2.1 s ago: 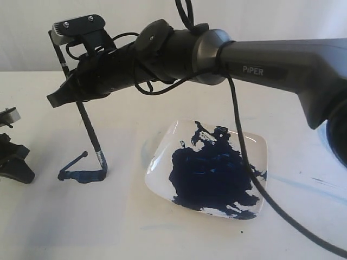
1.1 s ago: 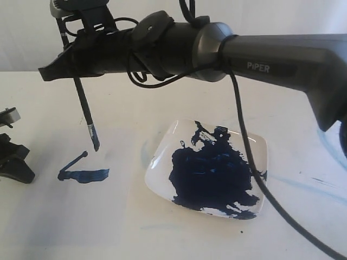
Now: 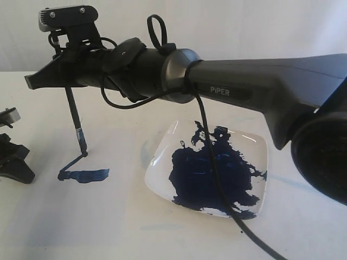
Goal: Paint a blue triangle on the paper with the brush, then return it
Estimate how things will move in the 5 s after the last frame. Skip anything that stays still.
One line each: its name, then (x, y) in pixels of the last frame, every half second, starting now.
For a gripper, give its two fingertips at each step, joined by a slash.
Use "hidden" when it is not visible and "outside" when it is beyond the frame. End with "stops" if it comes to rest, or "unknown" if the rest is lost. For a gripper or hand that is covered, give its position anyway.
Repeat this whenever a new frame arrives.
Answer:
black paintbrush: (68, 88) (67, 89) (67, 89) (68, 89) (68, 88) (66, 88) (60, 91) (56, 94) (57, 95) (58, 98) (59, 99)
robot's right gripper: (55, 67)/(61, 65) (53, 70)/(59, 67) (54, 68)/(60, 66) (54, 68)/(60, 66) (53, 69)/(60, 66) (54, 66)/(60, 64) (46, 74)/(51, 71) (41, 81)/(46, 77) (44, 85)/(50, 81) (43, 89)/(49, 86) (46, 92)/(51, 88)

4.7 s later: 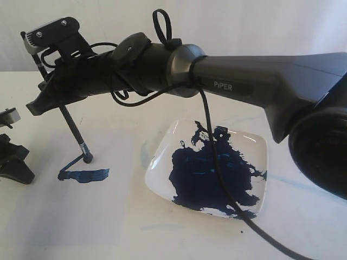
black paintbrush: (58, 99) (59, 99) (60, 99) (63, 98) (64, 98) (67, 97) (73, 97) (78, 97) (84, 95) (89, 97) (94, 101)
robot's right gripper: (44, 91)/(49, 87) (46, 92)/(51, 88) (47, 93)/(52, 89) (50, 91)/(55, 87) (51, 93)/(56, 89) (56, 94)/(61, 90) (62, 95)/(67, 91) (66, 96)/(70, 92) (75, 94)/(80, 90) (77, 100)/(81, 96) (85, 104)/(89, 100)

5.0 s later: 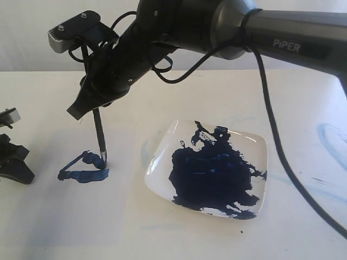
black paintbrush: (94, 101) (98, 105) (98, 101) (82, 69) (78, 77) (78, 86) (84, 91) (92, 96) (99, 100) (116, 81) (135, 55)
robot's left gripper: (37, 174)/(39, 174) (38, 175)/(39, 175) (38, 175)/(39, 175) (38, 175)/(39, 175) (38, 175)/(39, 175) (38, 175)/(39, 175) (38, 175)/(39, 175) (38, 175)/(39, 175) (38, 175)/(39, 175) (38, 175)/(39, 175) (28, 139)/(30, 139)
robot's right gripper: (85, 104)/(89, 100) (89, 111)/(93, 106) (88, 105)/(92, 100) (76, 72)/(81, 68) (69, 81)/(74, 77) (68, 86)/(73, 82) (73, 98)/(77, 94) (85, 101)/(89, 97) (91, 106)/(95, 101) (89, 87)/(94, 82) (123, 46)/(128, 42)

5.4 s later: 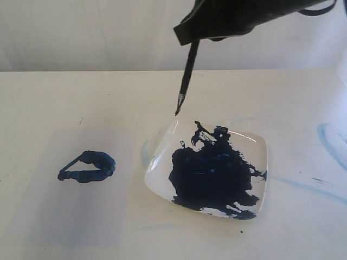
black paintbrush: (194, 47) (277, 42) (320, 64) (279, 78) (261, 102) (261, 126) (268, 129) (262, 137) (260, 152) (259, 156) (259, 157)
robot's right gripper: (186, 32)/(192, 29) (276, 23)/(284, 22) (327, 48)/(334, 50) (275, 39)/(280, 42) (266, 91)/(268, 94) (273, 112)/(275, 116) (284, 113)/(286, 117) (281, 126)/(282, 130) (280, 143)/(281, 147) (279, 148)/(280, 153) (278, 141)/(284, 167)

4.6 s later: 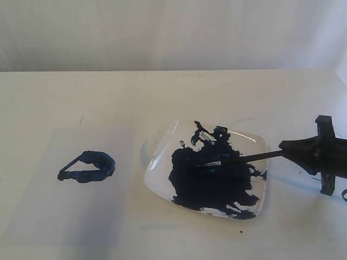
robot's right gripper: (280, 148)/(280, 153) (277, 136)/(280, 161) (283, 112)/(285, 138) (299, 85)/(300, 85) (342, 52)/(343, 52) outside outside stops

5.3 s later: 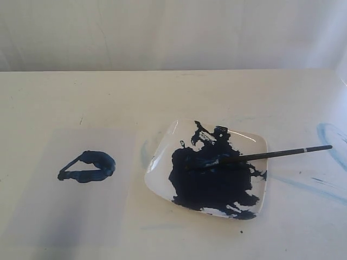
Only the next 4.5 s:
robot's right gripper: outside outside outside outside (316, 82)/(316, 81) (296, 94)/(296, 94) outside outside outside outside

